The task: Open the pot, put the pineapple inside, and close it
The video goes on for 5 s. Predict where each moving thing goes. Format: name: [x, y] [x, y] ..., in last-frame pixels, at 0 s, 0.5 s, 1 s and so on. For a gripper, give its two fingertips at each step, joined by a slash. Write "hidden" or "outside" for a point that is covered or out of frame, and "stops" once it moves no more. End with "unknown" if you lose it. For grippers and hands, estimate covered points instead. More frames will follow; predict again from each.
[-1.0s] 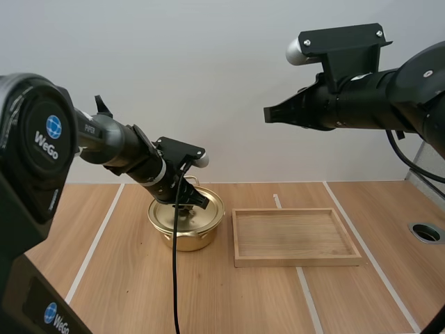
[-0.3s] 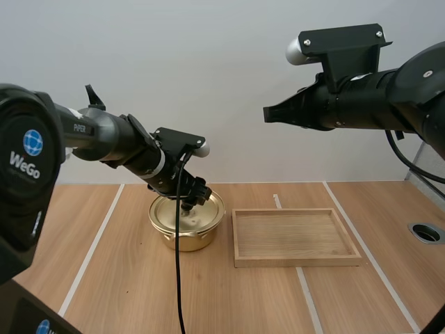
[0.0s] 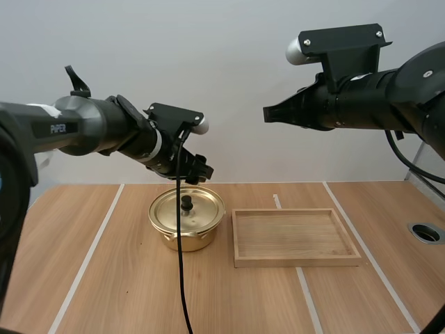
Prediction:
left gripper: [168, 175]/[195, 182] [150, 121]/[189, 128] [86, 54]/[148, 64] [42, 83]/[122, 91] [28, 114]/[114, 120] [40, 125]/[113, 130] [70, 187]/[130, 195] [91, 228]/[143, 237] [94, 232]/[145, 242] stops
right gripper: [303, 97]/[345, 92] [303, 89]/[347, 87] [325, 49]/[381, 46] [342, 49]/[411, 46] [334, 110]/[398, 110] [328, 141]/[387, 142] [321, 201]/[374, 201] [313, 240]/[363, 236] [308, 244]/[357, 235] stops

